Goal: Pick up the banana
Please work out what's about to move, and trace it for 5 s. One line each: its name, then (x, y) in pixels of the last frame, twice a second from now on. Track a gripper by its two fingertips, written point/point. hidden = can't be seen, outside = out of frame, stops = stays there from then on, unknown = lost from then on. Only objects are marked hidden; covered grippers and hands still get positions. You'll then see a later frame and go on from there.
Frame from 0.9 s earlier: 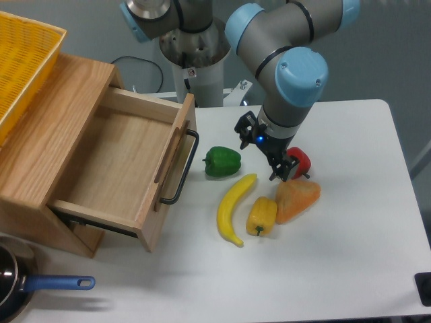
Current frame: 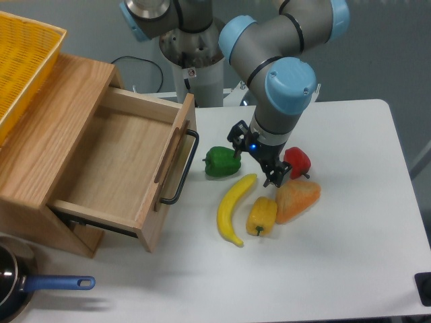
gripper: (265, 183)/(237, 156) (255, 189)/(225, 163) (247, 196)/(217, 173) (251, 205)/(221, 182) (254, 215)/(225, 191) (250, 217)/(222, 193) (242, 220)/(215, 196) (242, 222)/(215, 198) (241, 219)/(215, 196) stops

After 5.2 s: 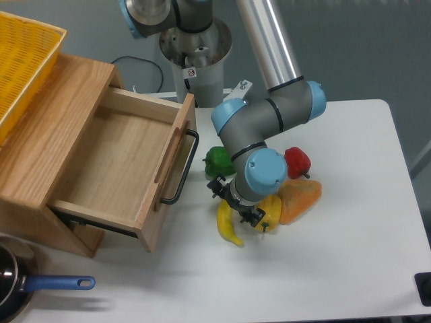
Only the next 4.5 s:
yellow banana: (233, 209) (233, 209) (233, 209) (233, 209) (235, 209) (238, 213) (240, 214) (245, 215) (254, 209) (263, 198)
gripper: (242, 218)/(216, 196) (239, 219)/(214, 197) (238, 220)/(214, 198) (236, 219)/(216, 201) (236, 217)/(219, 203) (235, 215)/(223, 205) (234, 215)/(224, 206) (239, 219)/(229, 210) (251, 211)/(240, 202) (261, 201)/(250, 191)

